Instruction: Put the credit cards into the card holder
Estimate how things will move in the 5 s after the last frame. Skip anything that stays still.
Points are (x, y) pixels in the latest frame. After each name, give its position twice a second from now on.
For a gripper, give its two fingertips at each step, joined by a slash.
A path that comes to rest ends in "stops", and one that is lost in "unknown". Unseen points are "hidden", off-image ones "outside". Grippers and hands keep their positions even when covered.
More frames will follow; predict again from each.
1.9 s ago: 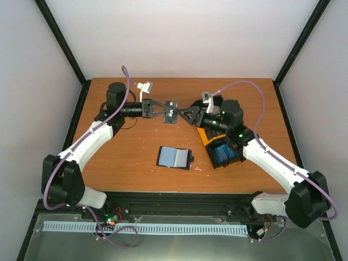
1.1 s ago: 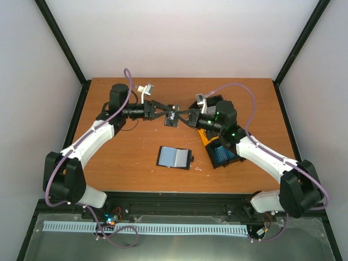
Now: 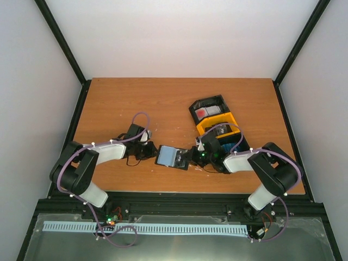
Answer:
black VIP credit card: (181, 158) (178, 157) (176, 156) (171, 156) (170, 156) (170, 157) (170, 157) (169, 156) (169, 156) (171, 156) (172, 156)
robot's left gripper: (156, 154)/(159, 153) (158, 152)/(159, 152) (159, 153)/(160, 153) (160, 154)/(160, 154) (160, 155)/(160, 155) (160, 156)/(160, 156) (160, 158)/(160, 157) (153, 152)/(161, 151) (161, 158)/(166, 157) (166, 161)/(168, 160) (166, 160)/(167, 160)
robot's right gripper: (181, 156)/(182, 157) (179, 155)/(179, 155) (177, 154)/(177, 154) (172, 154)/(173, 154) (170, 154)/(171, 154) (168, 151)/(172, 155) (165, 152)/(168, 156) (165, 151)/(167, 154) (165, 151)/(167, 154) (165, 151)/(167, 155) (166, 150)/(171, 156)

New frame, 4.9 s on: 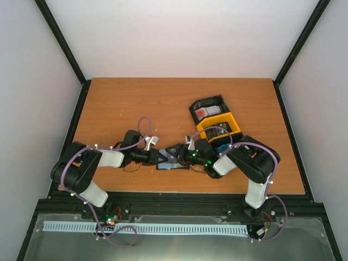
robot's right gripper: (165, 150)/(170, 155) (168, 152)/(174, 158) (167, 153)/(171, 158) (167, 151)/(170, 155) (168, 153)/(172, 158) (174, 152)/(180, 157) (178, 151)/(186, 153) (182, 149)/(190, 151) (180, 154)/(182, 154) (175, 155)/(176, 155) (171, 155)/(172, 156)

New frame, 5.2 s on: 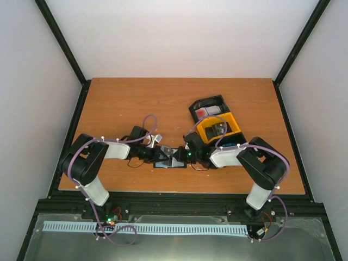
black VIP credit card: (168, 156) (168, 156) (169, 156) (173, 157) (176, 157) stops
robot's left gripper: (168, 159)/(168, 159) (167, 159)/(168, 158) (167, 157)/(171, 156) (170, 158)/(173, 157) (168, 155)/(173, 154) (143, 137)/(154, 135) (130, 135)/(141, 130) (128, 132)/(141, 129) stops
robot's right gripper: (173, 155)/(175, 155) (171, 155)/(172, 155) (170, 156)/(171, 156) (180, 154)/(181, 155) (187, 149)/(193, 149) (203, 119)/(214, 121) (212, 120)/(224, 120) (216, 127)/(228, 125) (216, 130)/(227, 128) stops

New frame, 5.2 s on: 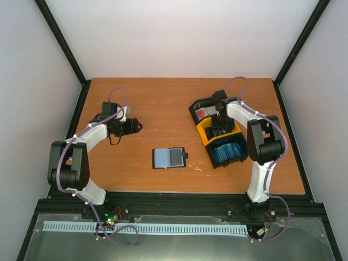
plain black credit card: (222, 129) (222, 129) (222, 129) (223, 128) (224, 128) (225, 127) (226, 121) (227, 110) (214, 122) (199, 134) (182, 145)
robot's left gripper: (129, 130)/(141, 127) (129, 130)/(141, 127) (129, 130)/(141, 127) (129, 130)/(141, 127) (129, 130)/(141, 127) (129, 130)/(141, 127) (129, 129)/(142, 126) (128, 123)/(141, 120) (121, 112)/(137, 109) (125, 116)/(138, 111) (138, 136)/(149, 130)
robot's right gripper: (216, 129)/(227, 129) (218, 126)/(228, 126) (218, 127)/(227, 127) (221, 126)/(228, 125) (226, 125)/(231, 124) (229, 126)/(233, 125) (231, 127)/(231, 127) (232, 114)/(233, 114) (206, 128)/(207, 128) (201, 132)/(202, 132) (181, 145)/(182, 146)

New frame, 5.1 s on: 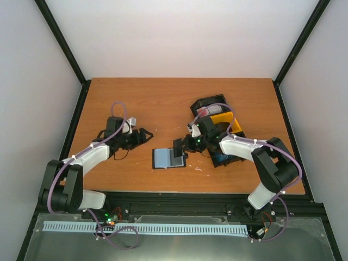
plain black credit card: (178, 148) (173, 153) (172, 155) (171, 156) (168, 157) (165, 157) stops
robot's left gripper: (143, 141)/(153, 135) (146, 155)/(153, 151) (148, 159)/(153, 156) (150, 160)/(153, 158) stops
robot's right gripper: (178, 147)/(178, 147) (173, 152)/(174, 153) (172, 155)/(173, 156) (170, 156)/(171, 156) (166, 156)/(167, 157) (164, 155)/(169, 157) (160, 155)/(164, 156) (156, 154)/(160, 156) (158, 155)/(164, 157) (158, 157)/(168, 158) (156, 158)/(165, 159)

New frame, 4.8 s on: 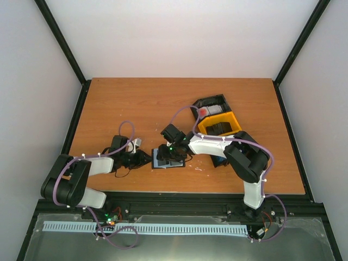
robot's left gripper: (151, 160)/(153, 159) (151, 161)/(153, 159) (147, 157)/(151, 155) (150, 155)/(155, 153) (152, 157)/(157, 155) (151, 153)/(155, 151) (150, 153)/(154, 151) stops
robot's right gripper: (157, 158)/(166, 159) (151, 158)/(159, 159) (154, 157)/(159, 159) (155, 154)/(158, 157) (156, 157)/(159, 159) (154, 156)/(157, 158) (155, 155)/(161, 158) (155, 156)/(163, 158) (159, 157)/(168, 159) (162, 155)/(172, 157) (163, 153)/(170, 154)

